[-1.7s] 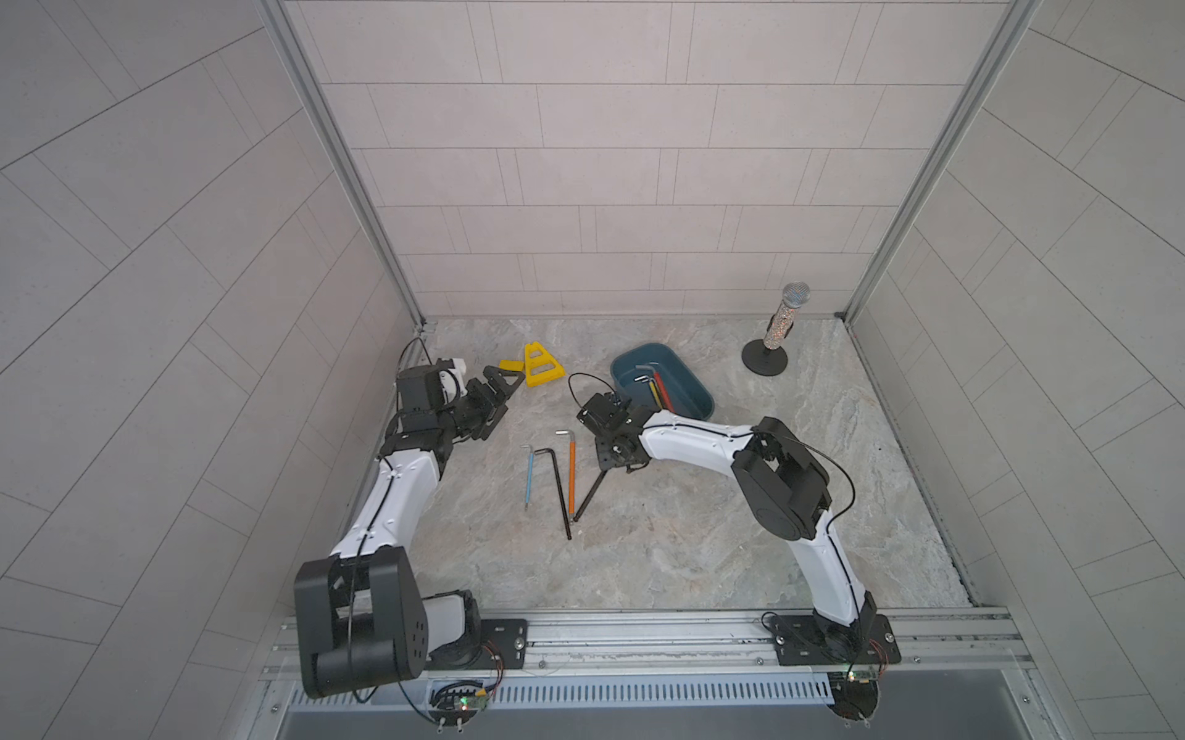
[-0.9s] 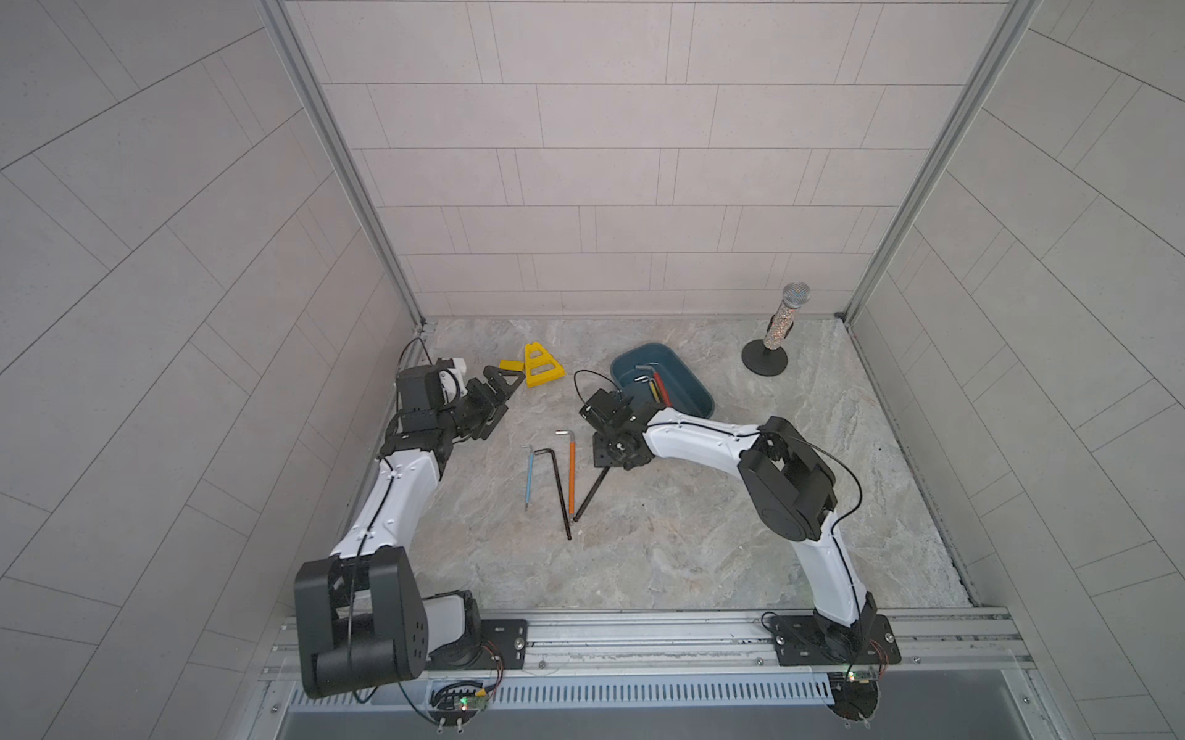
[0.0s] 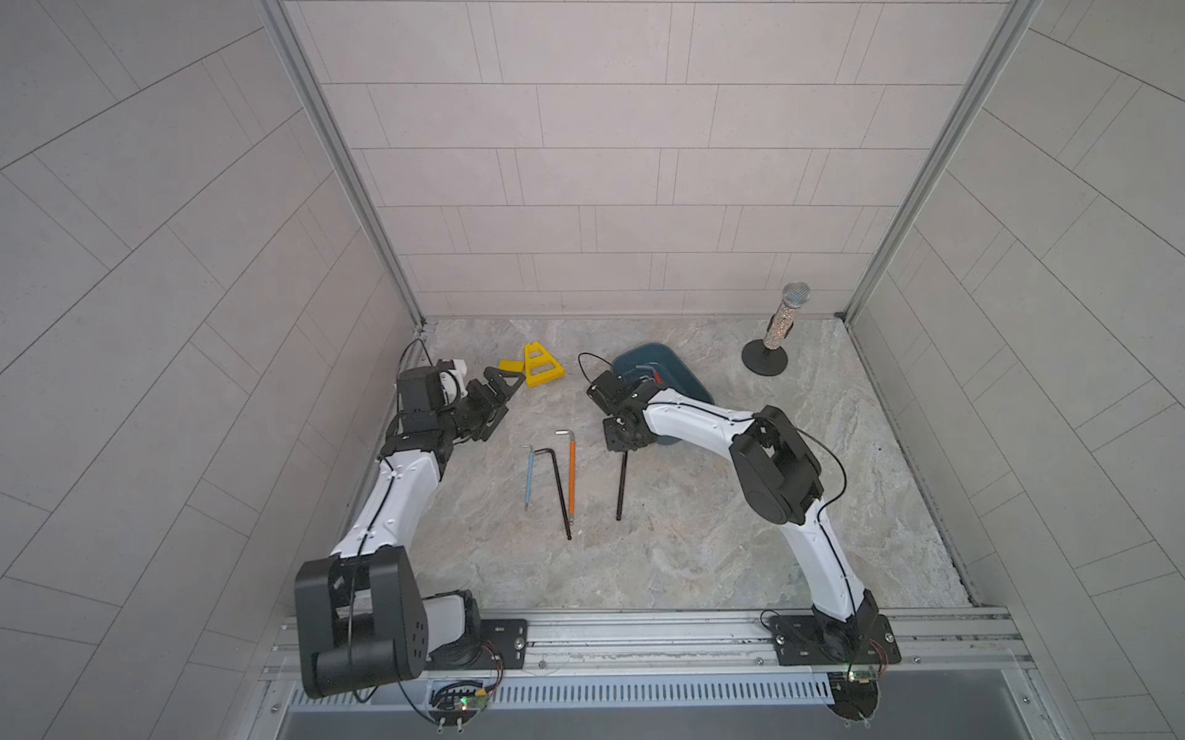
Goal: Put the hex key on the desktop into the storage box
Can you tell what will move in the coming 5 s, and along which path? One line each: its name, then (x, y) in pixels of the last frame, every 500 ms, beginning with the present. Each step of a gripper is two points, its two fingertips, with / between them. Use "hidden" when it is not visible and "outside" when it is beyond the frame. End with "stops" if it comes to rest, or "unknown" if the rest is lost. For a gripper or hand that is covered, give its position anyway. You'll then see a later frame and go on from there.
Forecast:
thick black hex key: (622, 475) (623, 475) (624, 475) (630, 477) (636, 463) (642, 424) (658, 407) (670, 394) stops
left gripper: (524, 376)/(507, 407) (523, 376)/(507, 407) (522, 376)/(507, 407) (522, 376)/(507, 407) (525, 374)/(510, 405) (533, 367)/(518, 398) (545, 357)/(529, 389) (554, 350)/(537, 381) stops
right gripper: (617, 448)/(629, 448) (617, 455)/(629, 454) (617, 462)/(629, 461) (620, 464)/(633, 463) (625, 452)/(638, 450) (633, 417)/(645, 413) (647, 396)/(659, 392) (659, 378)/(671, 375) (667, 377)/(682, 374) (667, 387)/(682, 383) (663, 398)/(678, 395)

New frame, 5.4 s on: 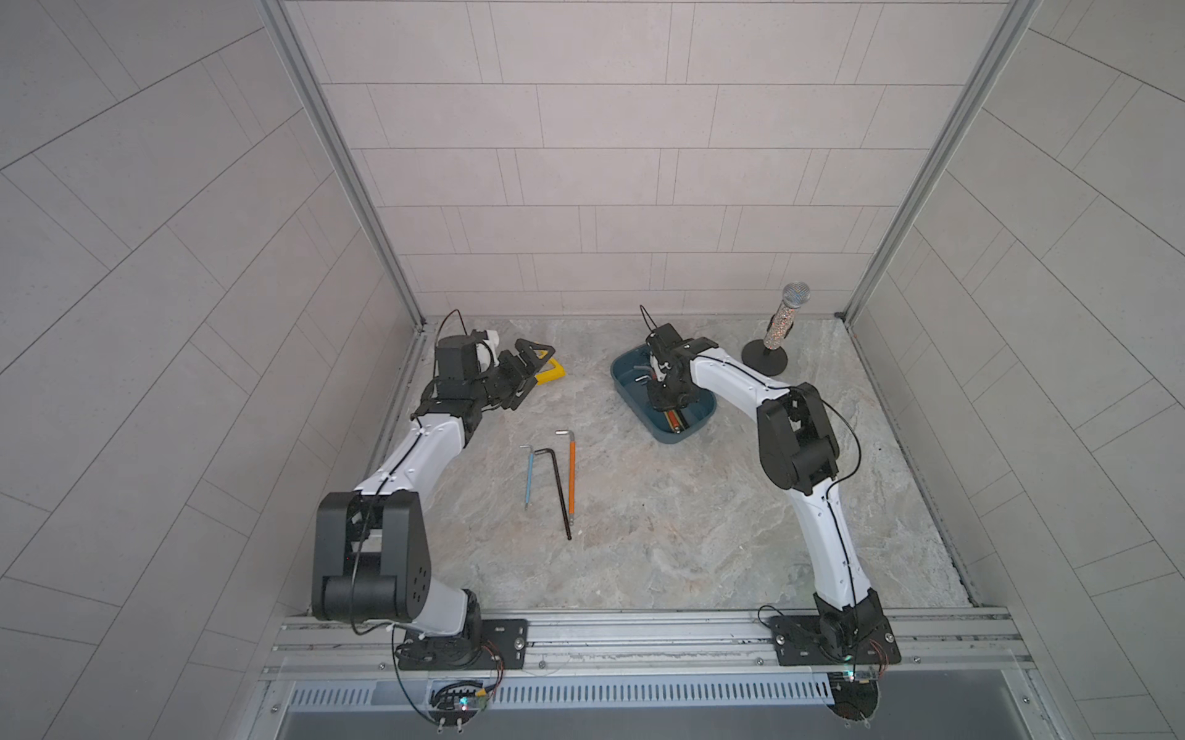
orange hex key: (570, 472) (570, 472) (570, 472) (570, 472) (570, 472) (570, 472) (570, 472) (570, 472) (570, 475) (585, 474) (599, 472)
left gripper: (554, 350)/(537, 381) (554, 350)/(537, 381) (554, 350)/(537, 381) (554, 350)/(537, 381) (554, 350)/(537, 381) (535, 366)/(518, 399) (520, 377)/(503, 412) (500, 382)/(485, 417) stops
right gripper: (659, 407)/(674, 403) (659, 404)/(674, 401) (658, 402)/(673, 398) (656, 390)/(672, 390) (654, 372)/(673, 376) (628, 398)/(648, 401) (587, 456)/(606, 456) (565, 477)/(585, 477) (563, 490)/(578, 487) (580, 487)/(594, 483) (597, 483)/(610, 478)

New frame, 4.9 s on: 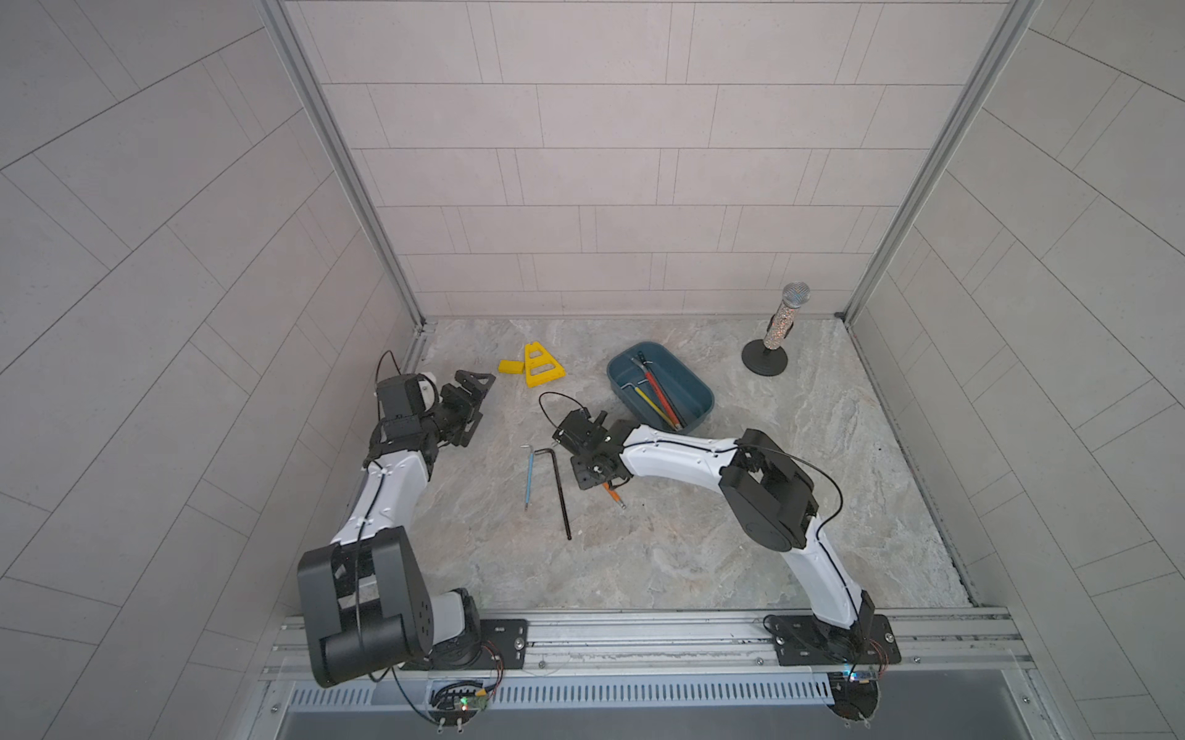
orange hex key: (598, 472) (605, 474) (620, 446) (646, 372) (659, 388) (654, 397) stops
left gripper: (494, 377)/(481, 414) (494, 377)/(481, 414) (505, 378)/(491, 414) (533, 381)/(517, 413) (533, 381)/(517, 413) (534, 382)/(517, 413) (535, 384)/(517, 415) (522, 382)/(504, 415) (492, 378)/(478, 413) (483, 378)/(468, 415) (473, 379)/(459, 417)
right gripper: (596, 483)/(609, 477) (602, 484)/(615, 478) (617, 456)/(630, 451) (646, 385)/(659, 379) (655, 388)/(668, 383) (659, 397)/(675, 399) (669, 400)/(680, 418) (652, 413)/(662, 442) (602, 442)/(615, 471) (585, 466)/(600, 484) (569, 491)/(584, 497)

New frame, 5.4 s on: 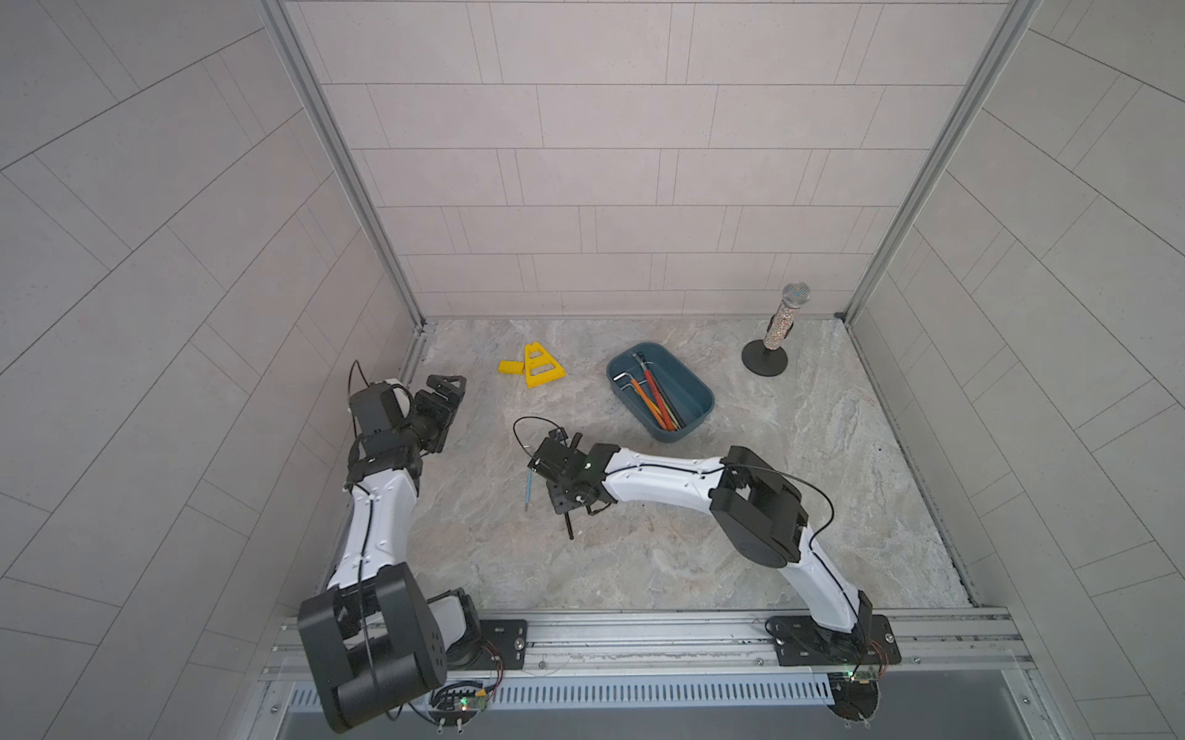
long black hex key: (561, 490) (570, 486) (580, 481) (581, 481) (605, 474) (642, 390) (660, 386) stops
left gripper: (465, 379)/(452, 418) (466, 378)/(453, 417) (467, 377)/(454, 416) (467, 377)/(454, 416) (491, 377)/(476, 414) (505, 379)/(488, 414) (510, 381)/(494, 414) (510, 381)/(493, 414) (490, 381)/(475, 417) (458, 381)/(447, 422) (436, 382)/(428, 427)
right gripper: (556, 511)/(572, 507) (568, 503)/(583, 499) (581, 496)/(594, 490) (581, 496)/(594, 490) (605, 488)/(618, 483) (642, 407)/(655, 401) (659, 395)/(672, 389) (654, 382)/(671, 383) (616, 404)/(635, 406) (558, 451)/(577, 451) (527, 480)/(546, 479)

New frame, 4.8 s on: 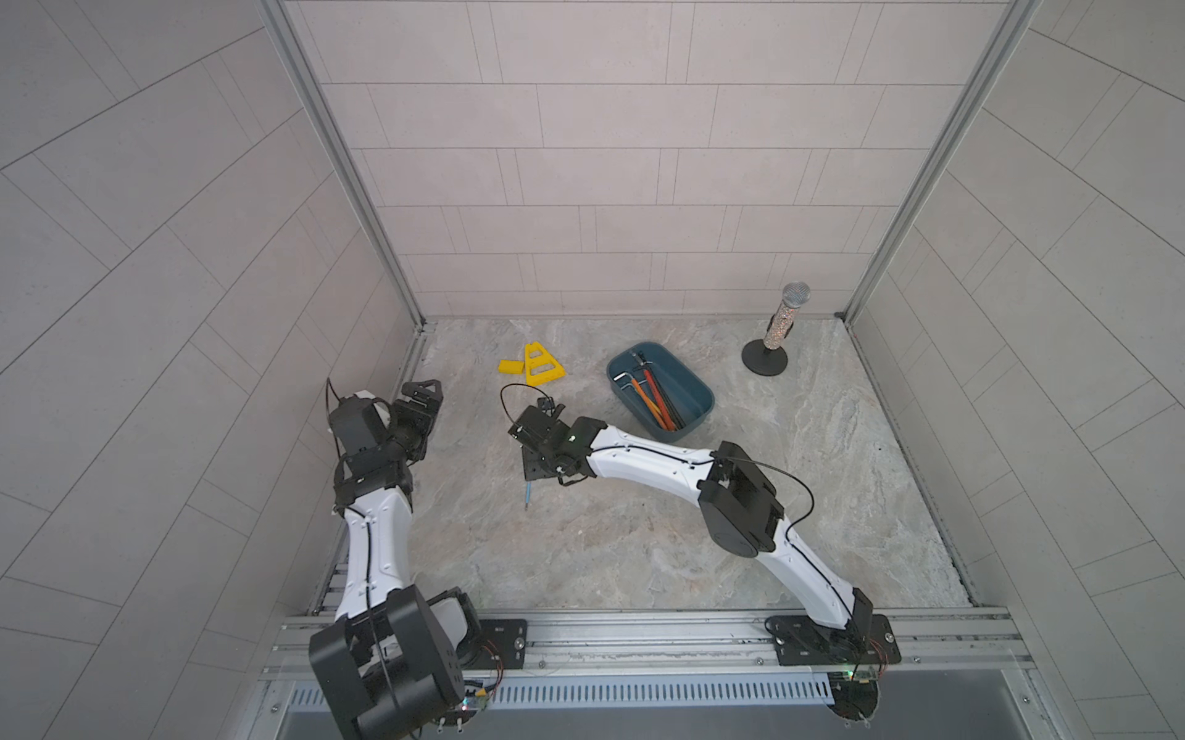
light blue hex key: (530, 477) (530, 477) (530, 477) (533, 478) (536, 479) (537, 479) (537, 479) (560, 478) (603, 478) (615, 481) hidden
left gripper: (439, 381)/(430, 425) (433, 382)/(424, 429) (427, 383)/(420, 431) (422, 383)/(416, 433) (417, 383)/(412, 434) (414, 385)/(411, 437) (412, 388)/(411, 440) (412, 388)/(412, 440) (418, 386)/(416, 437) (456, 382)/(448, 428) (484, 380)/(471, 423)
right gripper: (524, 479)/(542, 477) (532, 482)/(551, 481) (541, 484)/(560, 484) (552, 481)/(571, 481) (564, 478)/(582, 478) (550, 481)/(569, 480) (527, 486)/(544, 484) (554, 483)/(566, 481) (598, 480)/(609, 478) (616, 462)/(627, 460) (639, 410)/(650, 408)

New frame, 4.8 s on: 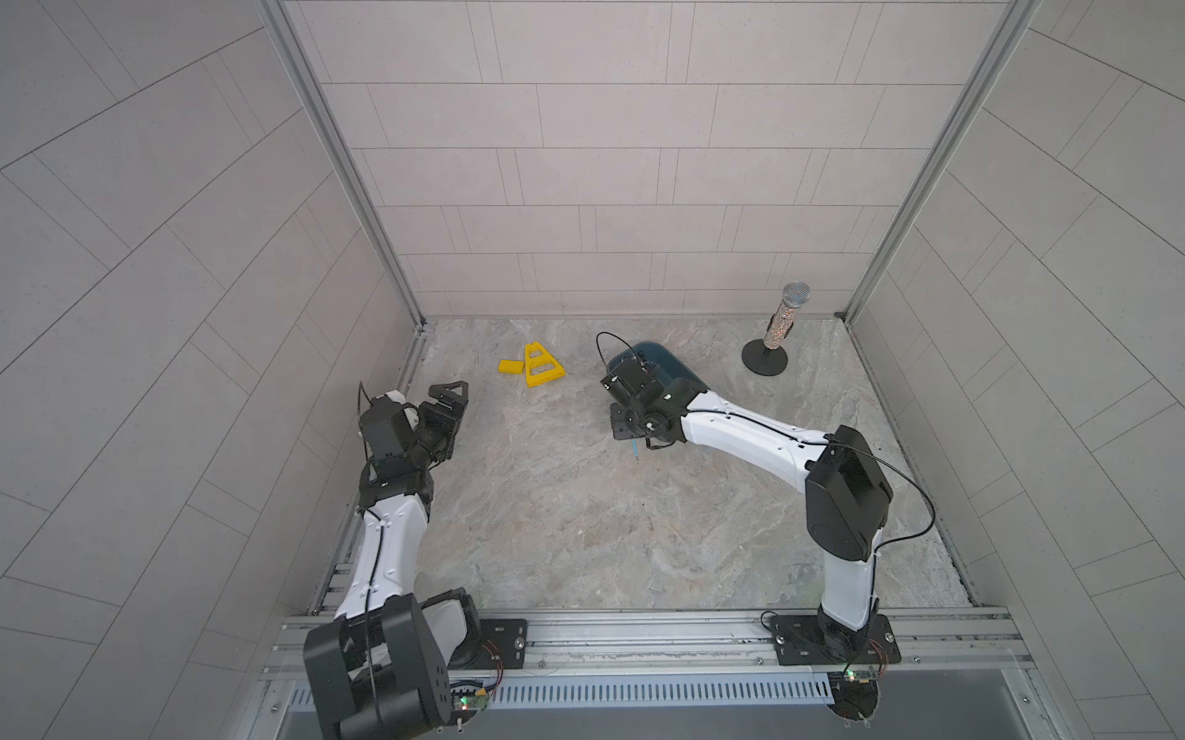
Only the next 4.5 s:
left gripper: (467, 383)/(456, 429) (504, 376)/(489, 416) (480, 377)/(483, 409) (437, 393)/(477, 406) (421, 437)/(497, 418) (441, 431)/(509, 416) stops
right gripper: (624, 438)/(635, 437) (655, 377)/(667, 376) (663, 374)/(675, 382) (710, 368)/(731, 394) (759, 427)/(843, 425) (776, 435)/(855, 440) (767, 433)/(841, 440) (770, 414)/(846, 426) stops

